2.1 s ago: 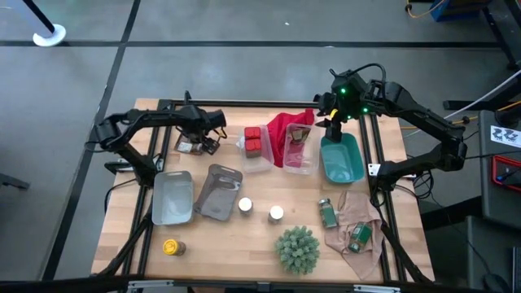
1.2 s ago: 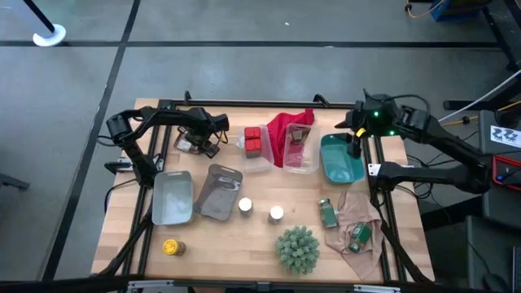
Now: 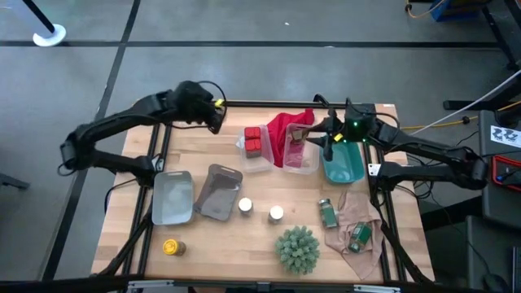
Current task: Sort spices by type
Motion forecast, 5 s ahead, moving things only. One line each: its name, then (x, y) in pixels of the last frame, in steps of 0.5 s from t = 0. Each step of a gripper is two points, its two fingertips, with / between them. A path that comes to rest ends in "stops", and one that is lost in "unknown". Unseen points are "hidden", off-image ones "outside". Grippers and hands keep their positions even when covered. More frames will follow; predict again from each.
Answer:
orange-brown spice packet: hidden hidden (278, 128) (285, 135) (291, 138) (291, 139) (290, 140) (290, 140) (292, 139) (294, 137) (301, 133)
robot's left gripper: (221, 114)/(221, 114) (249, 120)/(249, 120) (272, 140)/(272, 140) (283, 149)/(283, 149) (282, 150)/(282, 151) (282, 151)/(282, 152) (281, 153)/(281, 154) (282, 152)/(282, 152) (282, 151)/(282, 152) (276, 143)/(276, 152) (266, 151)/(266, 160)
robot's right gripper: (305, 138)/(307, 131) (288, 129)/(287, 123) (288, 133)/(285, 127) (292, 140)/(288, 134) (301, 155)/(295, 150) (296, 147)/(290, 141) (293, 141)/(288, 134) (293, 149)/(288, 142) (290, 144)/(290, 144) (294, 134)/(294, 134) (301, 131)/(301, 131)

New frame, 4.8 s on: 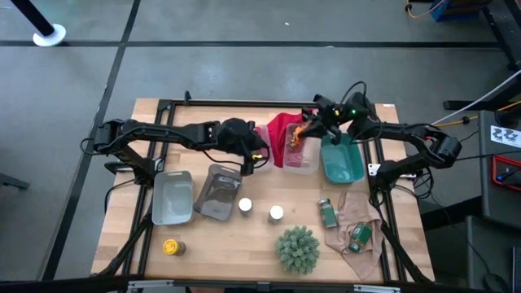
orange-brown spice packet: (299, 134) (305, 129) (304, 128) (300, 130) (299, 136) (301, 143) stops
robot's right gripper: (299, 132)/(299, 132) (305, 132)/(305, 132) (296, 100)/(296, 100) (296, 114)/(296, 114) (299, 135)/(300, 135) (300, 141)/(301, 141) (302, 143)/(303, 142) (301, 144)/(301, 143) (300, 146)/(302, 141) (301, 144)/(304, 137) (303, 139)/(306, 133)

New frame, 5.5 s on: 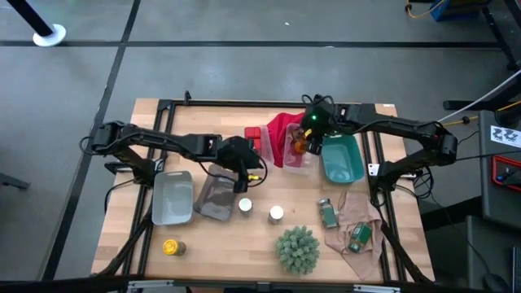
robot's left gripper: (263, 168)/(262, 177) (262, 178)/(261, 191) (251, 197)/(247, 210) (250, 198)/(246, 211) (250, 200)/(245, 213) (250, 203)/(246, 213) (256, 200)/(252, 209) (240, 183)/(239, 192) (227, 179)/(227, 188) (233, 176)/(234, 184) (233, 176)/(234, 185)

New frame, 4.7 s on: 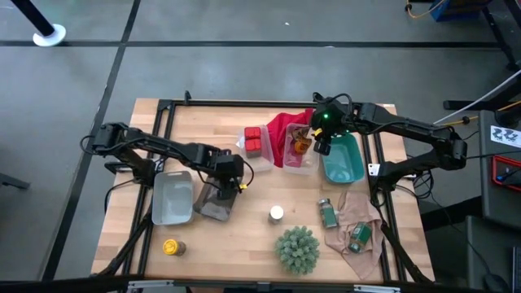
white-capped spice jar: (276, 215) (276, 215) (276, 215) (276, 215) (276, 215) (276, 215) (276, 215) (276, 215) (277, 214) (275, 208) (254, 202)
robot's left gripper: (235, 176)/(235, 184) (233, 175)/(234, 187) (229, 173)/(230, 186) (226, 167)/(228, 181) (260, 171)/(260, 185) (271, 192)/(266, 205) (274, 203)/(268, 215) (282, 209)/(276, 221) (283, 212)/(278, 222) (283, 208)/(279, 217) (257, 189)/(255, 198)
robot's right gripper: (313, 134)/(315, 127) (313, 134)/(315, 127) (313, 134)/(315, 127) (313, 134)/(315, 127) (313, 134)/(315, 127) (313, 134)/(315, 127) (313, 134)/(315, 127) (313, 134)/(315, 127) (313, 135)/(315, 128) (313, 135)/(315, 128) (315, 144)/(318, 138)

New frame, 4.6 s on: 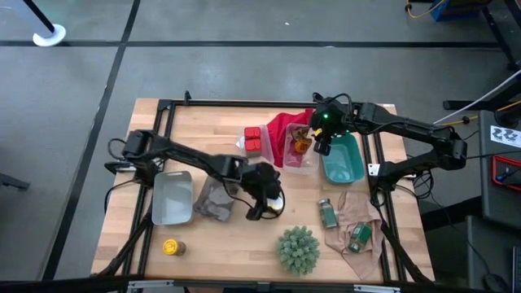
white-capped spice jar: (274, 206) (249, 201) (234, 199) hidden hidden hidden (233, 199) stops
robot's left gripper: (282, 204)/(278, 213) (250, 190)/(248, 199) (235, 189)/(234, 199) (234, 194)/(233, 204) (235, 193)/(235, 202) (234, 190)/(235, 204) stops
robot's right gripper: (313, 135)/(315, 128) (317, 149)/(320, 142) (323, 158)/(326, 153) stops

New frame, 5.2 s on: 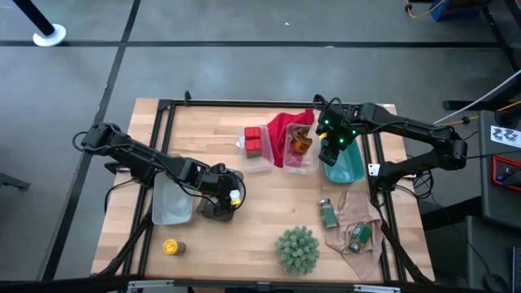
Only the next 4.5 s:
white-capped spice jar: (233, 198) (232, 198) hidden hidden hidden (219, 204) stops
robot's left gripper: (234, 188)/(235, 201) (233, 190)/(234, 199) (231, 194)/(232, 205) (235, 192)/(235, 201) (231, 168)/(231, 178) (218, 151)/(219, 160) (215, 142)/(216, 152) (208, 140)/(210, 149) stops
robot's right gripper: (323, 157)/(326, 152) (323, 157)/(326, 152) (323, 157)/(326, 152) (323, 157)/(326, 152) (326, 165)/(330, 160) (329, 186)/(334, 182) (326, 198)/(332, 194) (324, 201)/(338, 196) (320, 204)/(334, 199) (316, 203)/(328, 199)

